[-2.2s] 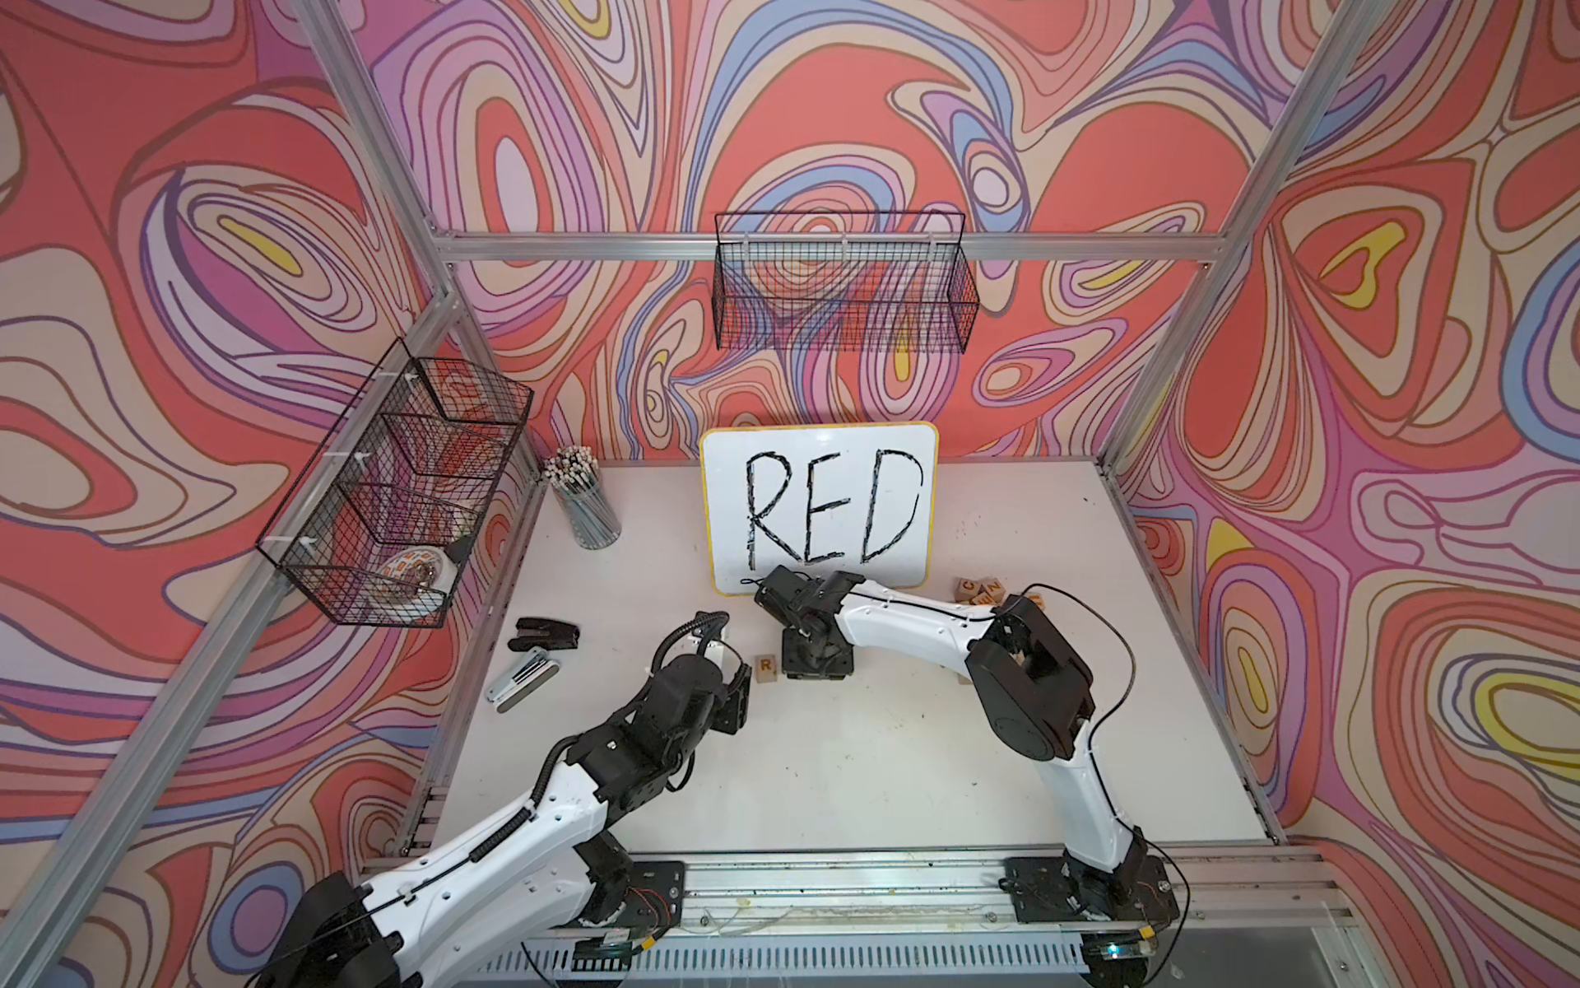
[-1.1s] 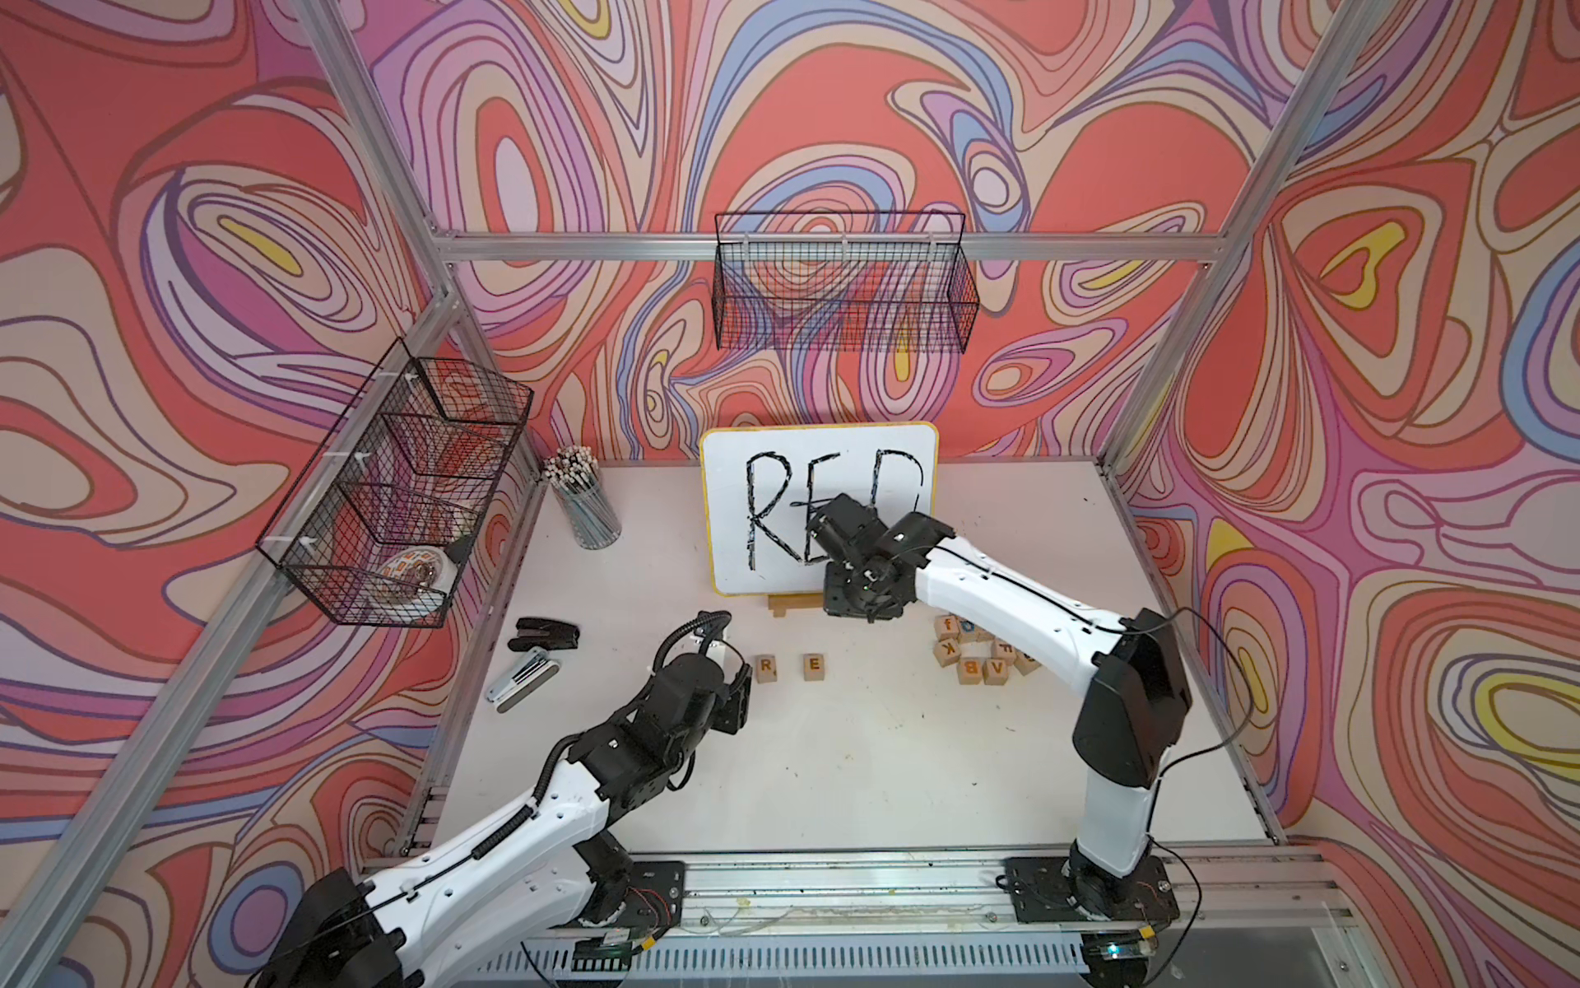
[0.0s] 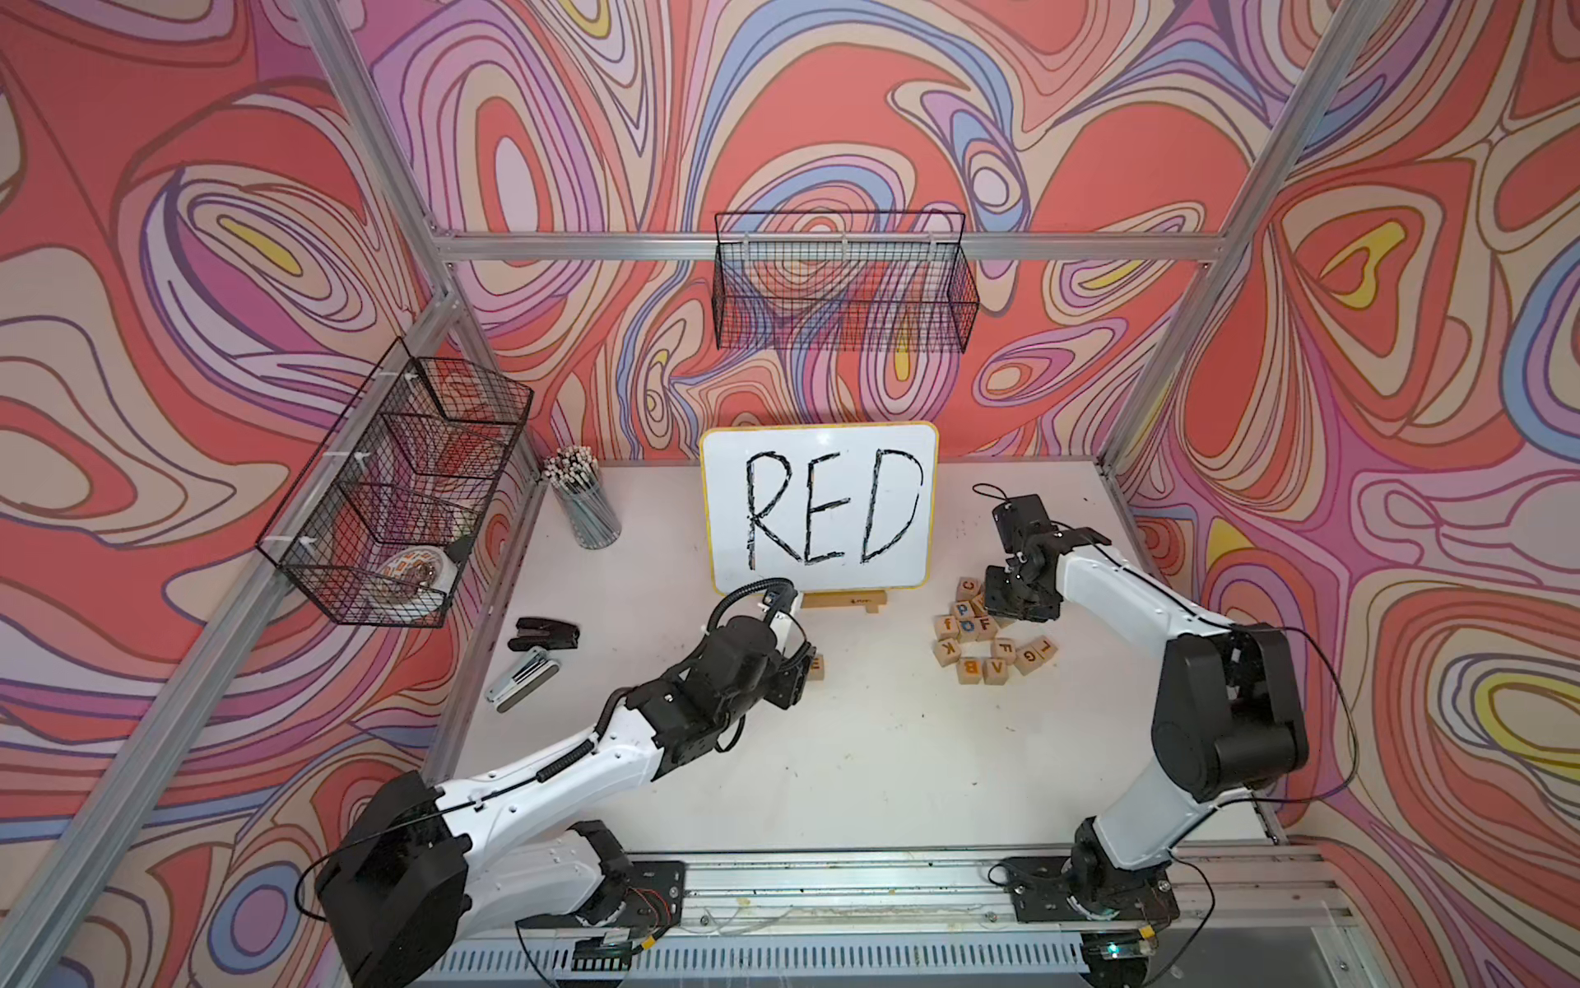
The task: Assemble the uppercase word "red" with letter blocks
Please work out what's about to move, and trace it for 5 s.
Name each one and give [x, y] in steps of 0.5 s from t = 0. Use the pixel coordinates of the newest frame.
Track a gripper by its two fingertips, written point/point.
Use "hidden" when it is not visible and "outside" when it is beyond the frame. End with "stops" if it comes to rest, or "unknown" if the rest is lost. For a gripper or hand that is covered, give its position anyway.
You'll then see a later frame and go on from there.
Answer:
right gripper: [990, 613]/[1030, 617] [992, 613]/[1031, 612] [992, 611]/[1030, 607] [994, 610]/[1030, 605] [996, 612]/[1026, 608] [997, 614]/[1021, 612] [997, 615]/[1020, 613] [997, 615]/[1020, 613] [1010, 605]/[1032, 603] [997, 609]/[1020, 606] [940, 637]/[964, 632]

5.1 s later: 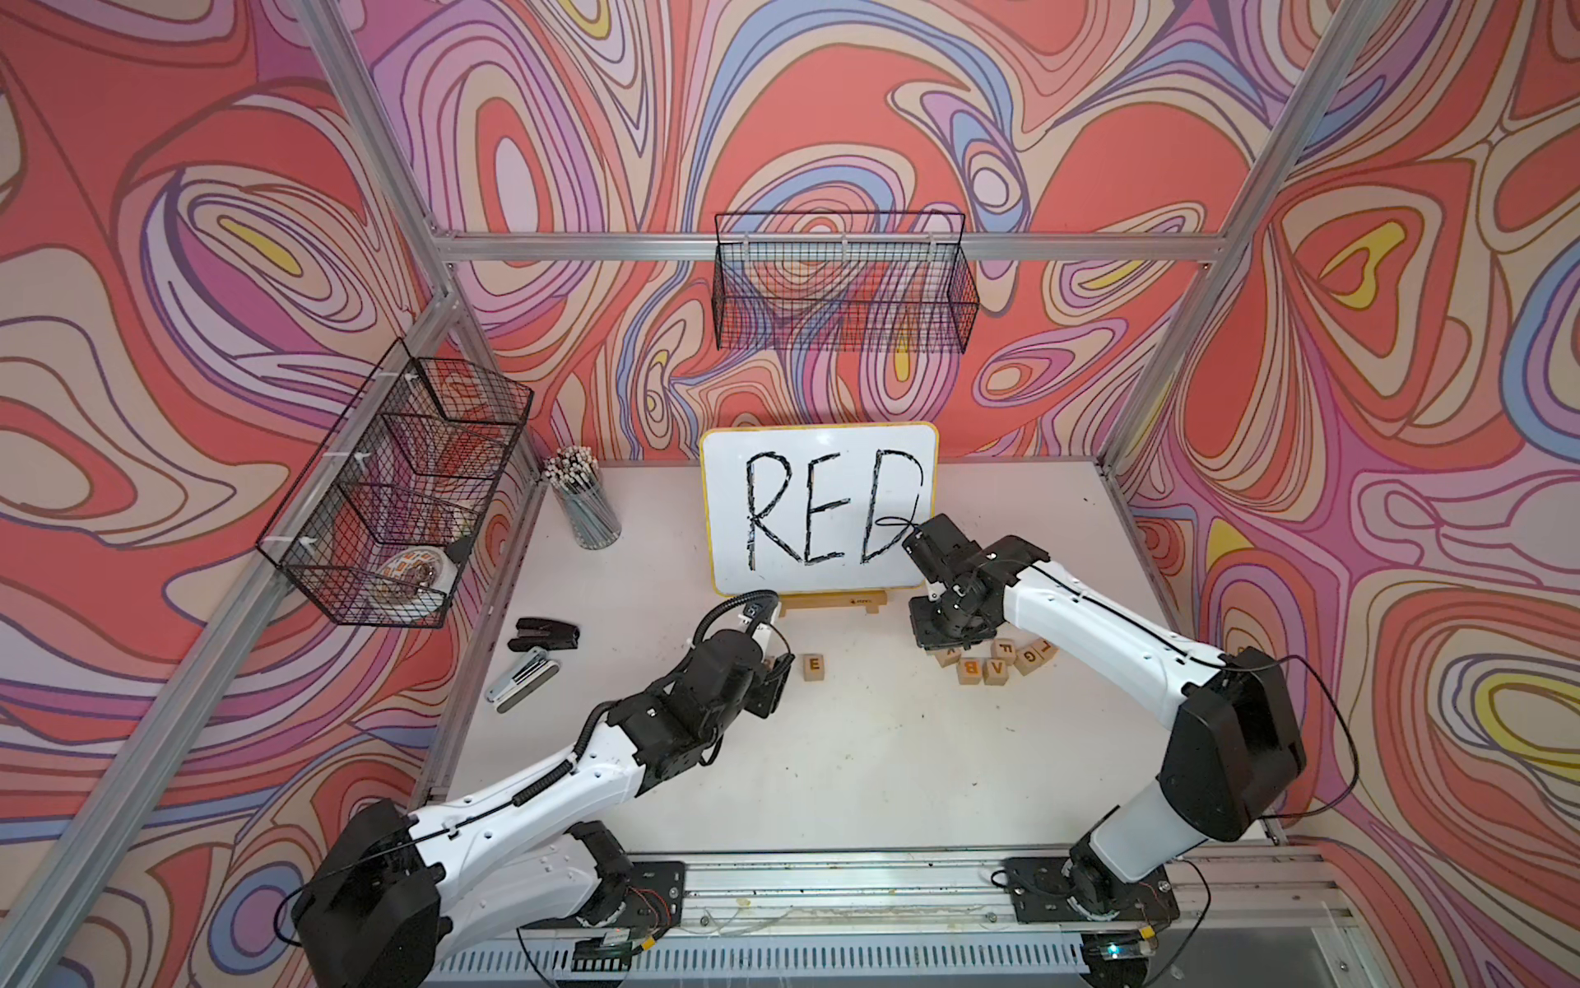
right gripper: [928, 642]/[953, 637] [904, 648]/[928, 645] [879, 654]/[904, 652] [861, 658]/[885, 658] [853, 659]/[877, 659] stops

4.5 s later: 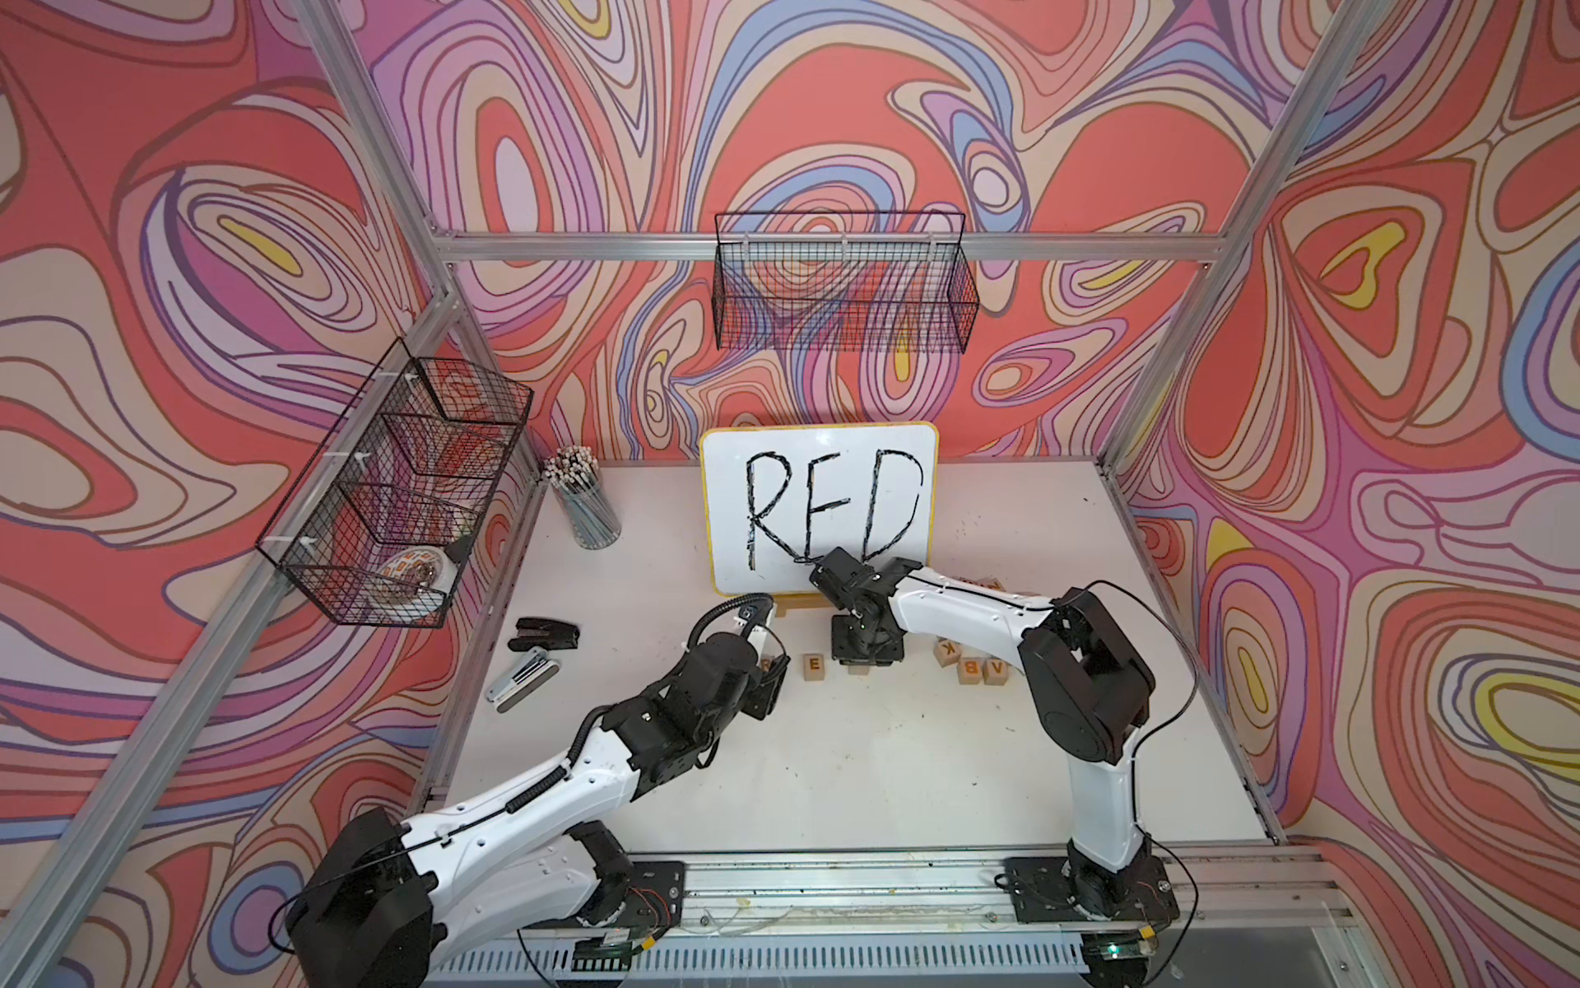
left gripper: [750, 645]/[787, 657] [750, 645]/[787, 657] [750, 645]/[787, 657] [748, 643]/[786, 654] [739, 639]/[778, 649] [725, 633]/[766, 640] [687, 626]/[730, 628] [631, 613]/[676, 613] stops
right gripper: [847, 662]/[872, 662] [843, 664]/[875, 664] [839, 663]/[879, 663] [838, 656]/[883, 656] [850, 638]/[894, 638] [901, 613]/[944, 617] [980, 602]/[1019, 612] [1032, 616]/[1072, 625] [1037, 598]/[1079, 607] [1027, 577]/[1069, 587] [1003, 567]/[1045, 575]

